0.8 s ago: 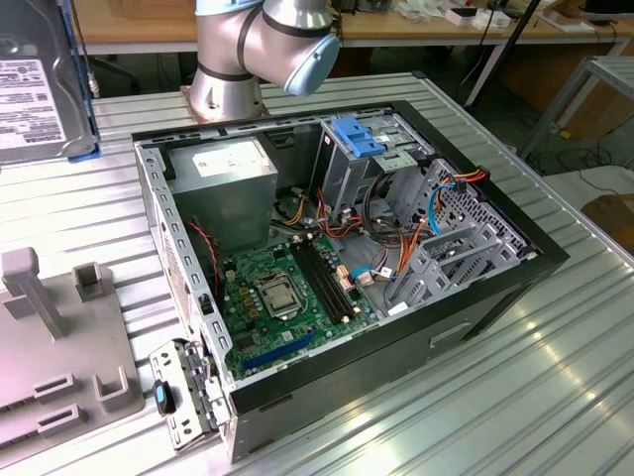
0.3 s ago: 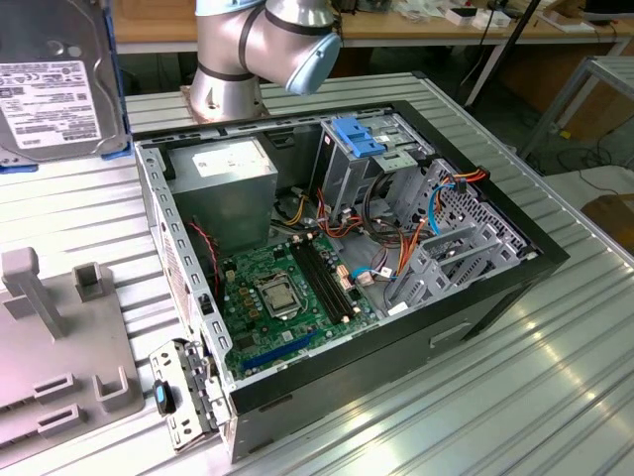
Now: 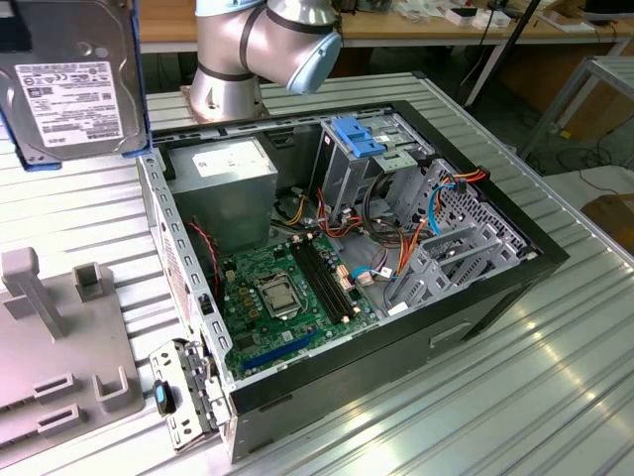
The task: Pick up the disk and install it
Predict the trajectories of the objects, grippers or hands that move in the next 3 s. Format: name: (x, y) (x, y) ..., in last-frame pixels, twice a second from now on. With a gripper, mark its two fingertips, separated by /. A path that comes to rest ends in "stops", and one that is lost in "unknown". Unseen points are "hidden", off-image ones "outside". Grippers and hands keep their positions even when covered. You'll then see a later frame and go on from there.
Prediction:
hard disk in blue caddy: (66, 76) (121, 75) (168, 75) (204, 75) (235, 74) (265, 74) (295, 73)
gripper: (32, 36)/(36, 55) (91, 37)/(97, 55) (142, 38)/(150, 55) (183, 39)/(192, 55) (214, 39)/(225, 54) (250, 40)/(261, 54) (274, 40)/(286, 54)

